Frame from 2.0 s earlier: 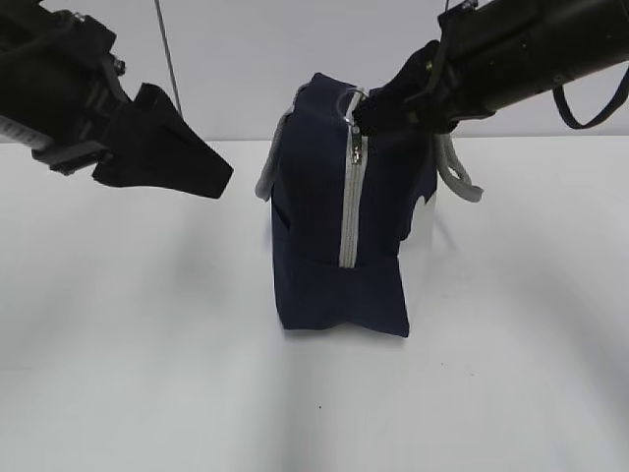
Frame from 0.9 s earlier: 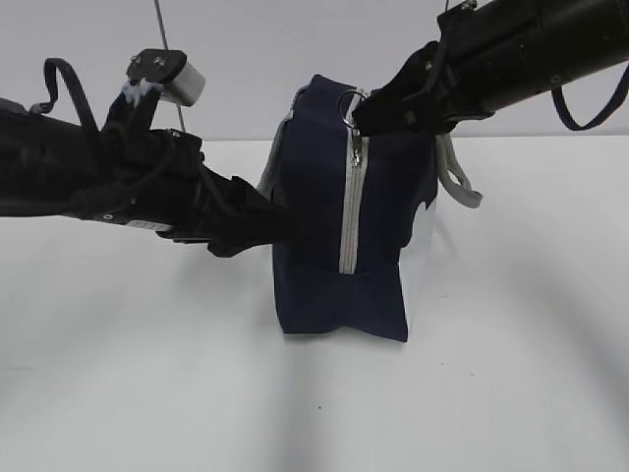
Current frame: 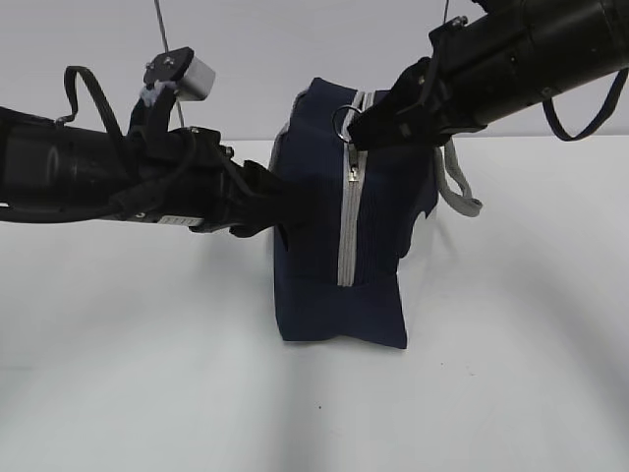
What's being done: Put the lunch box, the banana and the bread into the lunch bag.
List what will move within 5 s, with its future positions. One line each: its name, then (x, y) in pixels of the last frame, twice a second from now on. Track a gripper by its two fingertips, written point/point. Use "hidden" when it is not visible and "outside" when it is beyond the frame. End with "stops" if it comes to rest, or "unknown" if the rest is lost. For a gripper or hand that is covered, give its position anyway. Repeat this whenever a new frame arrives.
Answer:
navy lunch bag with grey handles: (350, 210) (351, 212) (351, 215) (352, 222) (354, 231) (353, 245) (353, 258) (352, 265) stops
robot's left gripper: (297, 198)/(319, 204) (308, 201)/(308, 201) (311, 206)/(311, 206) (316, 224)/(317, 224) (319, 234)/(319, 234) (323, 255)/(323, 255) (320, 293)/(320, 293) (306, 291)/(327, 302) (241, 174)/(267, 143) (260, 133)/(285, 101) (301, 143)/(325, 119)
robot's right gripper: (358, 136)/(358, 136) (356, 117)/(356, 117) (367, 76)/(367, 76) (357, 90)/(357, 90) (361, 63)/(361, 63) (351, 72)/(351, 72) (342, 92)/(342, 92) (336, 90)/(336, 90) stops

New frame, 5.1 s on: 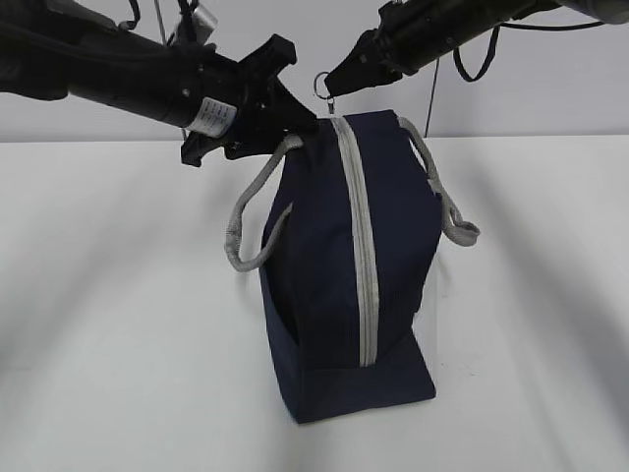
navy lunch bag with grey handles: (351, 265) (352, 265) (361, 259) (361, 254) (355, 251) (349, 249) stops
robot's left gripper: (301, 143)/(319, 126) (311, 140)/(312, 139) (325, 127)/(326, 126) (325, 120)/(326, 119) (296, 114)/(317, 105) (272, 109)/(311, 91) (168, 122)/(216, 121) (75, 186)/(129, 190) outside/(18, 228) outside outside
robot's right gripper: (336, 88)/(336, 88) (336, 86)/(336, 86) (334, 106)/(334, 106) (344, 137)/(344, 137) (354, 110)/(359, 109) (375, 89)/(399, 84) (409, 64)/(444, 66) (445, 51)/(485, 56) (578, 156)/outside outside outside

